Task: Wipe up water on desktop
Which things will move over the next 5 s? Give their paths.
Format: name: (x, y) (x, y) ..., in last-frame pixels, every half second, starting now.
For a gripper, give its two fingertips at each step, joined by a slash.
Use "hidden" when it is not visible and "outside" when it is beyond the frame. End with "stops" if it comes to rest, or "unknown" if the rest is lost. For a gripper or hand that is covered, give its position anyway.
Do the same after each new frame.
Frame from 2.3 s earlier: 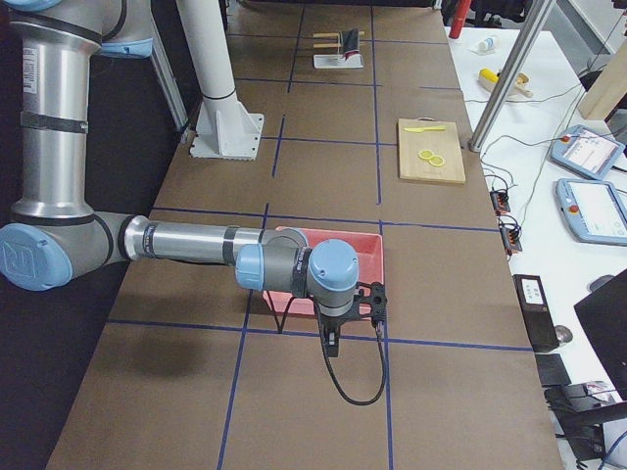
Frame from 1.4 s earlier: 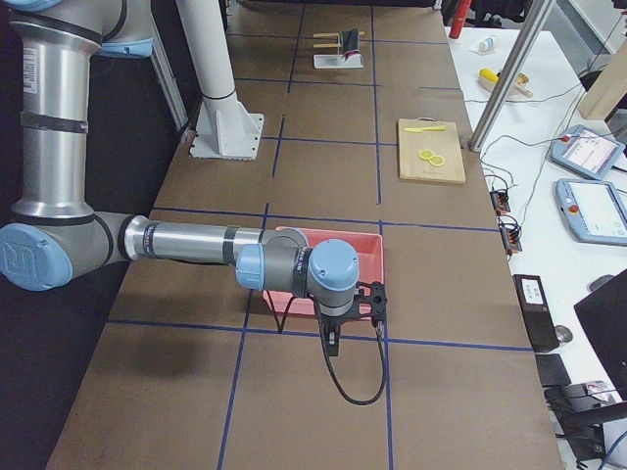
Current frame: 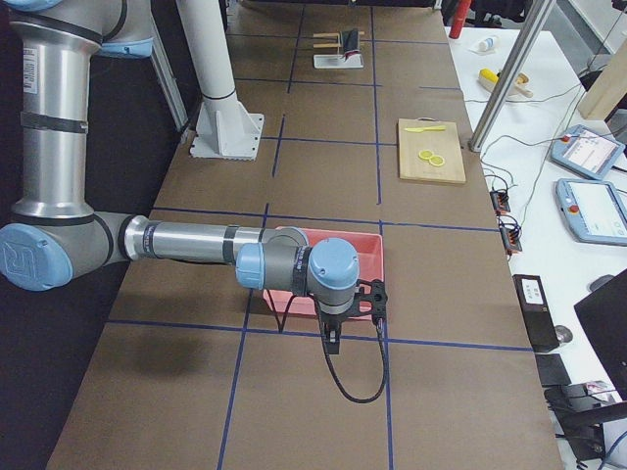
dark grey cloth: (350, 43) (350, 43) (350, 43) (350, 43) (350, 43) (350, 43) (350, 43) (350, 42) (351, 41) (357, 30) (364, 21)
robot's left gripper: (351, 11)/(352, 12) (350, 20)/(352, 21) (350, 27)/(353, 29) (350, 30)/(353, 31) (350, 33)/(352, 34) (350, 35)/(352, 36) (351, 36)/(352, 36) (351, 36)/(352, 36) (352, 34)/(352, 34) (351, 23)/(352, 23) (366, 12)/(366, 12)
robot's right gripper: (333, 308)/(333, 344) (333, 307)/(333, 344) (333, 307)/(333, 344) (333, 307)/(333, 344) (333, 307)/(333, 344) (333, 307)/(333, 344) (334, 306)/(333, 343) (334, 307)/(333, 343) (334, 305)/(334, 341) (343, 285)/(346, 321) (362, 250)/(366, 284)

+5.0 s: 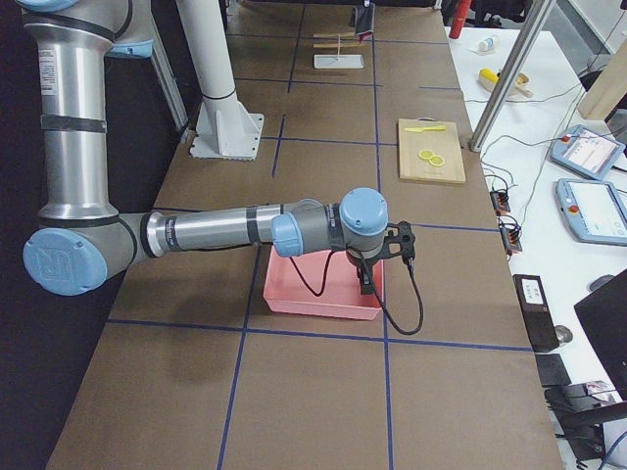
dark grey cloth: (363, 21) (370, 26) (377, 32) (368, 45) (358, 58) (349, 69) (341, 71) (335, 72) (332, 73) stops
robot's left gripper: (365, 13)/(365, 12) (374, 13)/(374, 13) (378, 23)/(378, 23) (376, 35)/(376, 35) (365, 50)/(365, 50) (349, 62)/(349, 62) (340, 66)/(340, 66) (331, 71)/(331, 71) stops
robot's right gripper: (361, 252)/(365, 286) (371, 214)/(383, 243) (386, 138)/(397, 163) (358, 90)/(371, 109) (335, 82)/(350, 99) (328, 79)/(343, 95) (322, 76)/(338, 93) (320, 75)/(335, 91) (317, 78)/(331, 92) (319, 83)/(328, 92) (324, 87)/(325, 88)

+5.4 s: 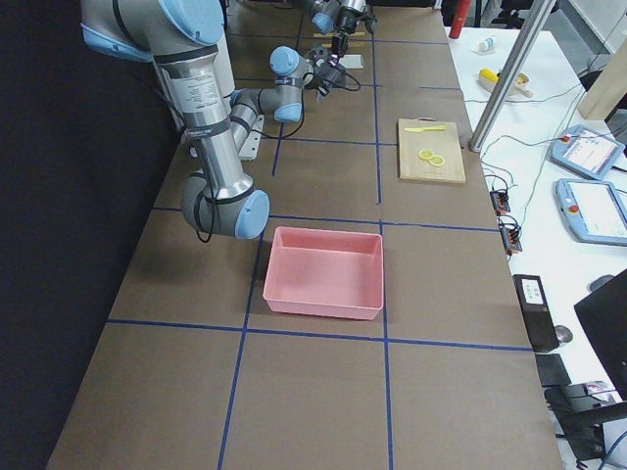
dark grey cloth: (331, 76) (328, 95) (328, 111) (332, 122) (337, 132) (329, 142) (310, 148) (300, 157) (313, 174) (340, 193) (352, 203)
robot's left gripper: (330, 72)/(330, 72) (332, 71)/(328, 67) (334, 70)/(328, 65) (342, 61)/(339, 56) (361, 34)/(360, 29) (378, 9)/(379, 6) outside outside stops
robot's right gripper: (324, 87)/(325, 87) (324, 86)/(325, 87) (324, 86)/(325, 86) (327, 93)/(327, 94) (332, 108)/(332, 109) (328, 119)/(329, 120) (307, 124)/(307, 125) (297, 138)/(297, 138) (325, 159)/(325, 159) (355, 182)/(355, 182) (367, 197)/(367, 198)

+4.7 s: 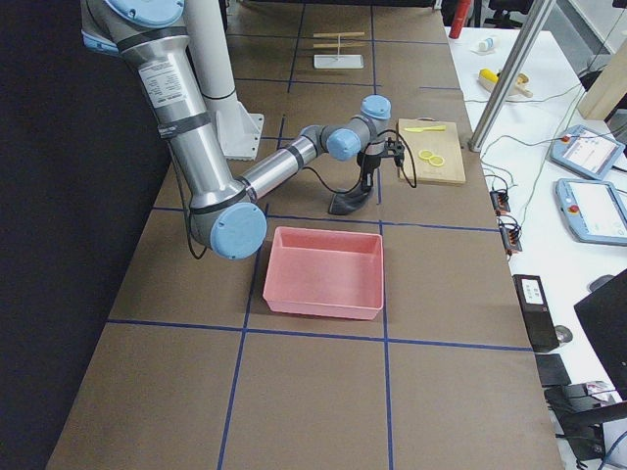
dark grey cloth: (351, 200) (353, 205) (332, 192) (320, 184) (324, 186) (331, 187) (351, 185) (371, 182) (360, 209) (346, 239) (334, 260)
robot's right gripper: (365, 190)/(365, 191) (361, 195)/(361, 196) (334, 176)/(334, 176) (299, 159)/(299, 159) (298, 160)/(298, 161) (326, 177)/(326, 178) (351, 188)/(351, 188) (371, 166)/(371, 167) (366, 149)/(366, 150) (358, 195)/(358, 196) (323, 245)/(323, 246)

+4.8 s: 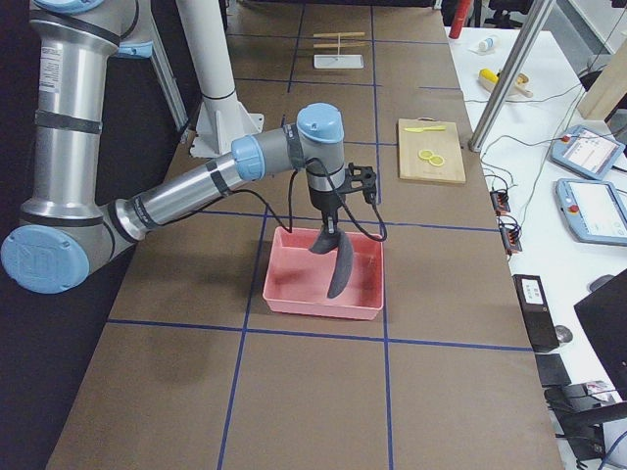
dark grey cloth: (336, 258) (329, 264) (322, 269) (320, 270) (320, 270) (320, 270) hidden hidden hidden hidden hidden
robot's left gripper: outside outside outside outside outside/(349, 3) outside/(342, 4) outside/(342, 7) (345, 1)/(343, 8) (347, 0)/(345, 8) outside/(346, 5) outside/(346, 2)
robot's right gripper: (333, 235)/(333, 236) (314, 247)/(314, 248) (320, 238)/(321, 243) (330, 234)/(335, 256) (334, 261)/(340, 292) (331, 300)/(333, 337) (326, 321)/(328, 359) (339, 314)/(337, 351) (340, 308)/(337, 344) stops

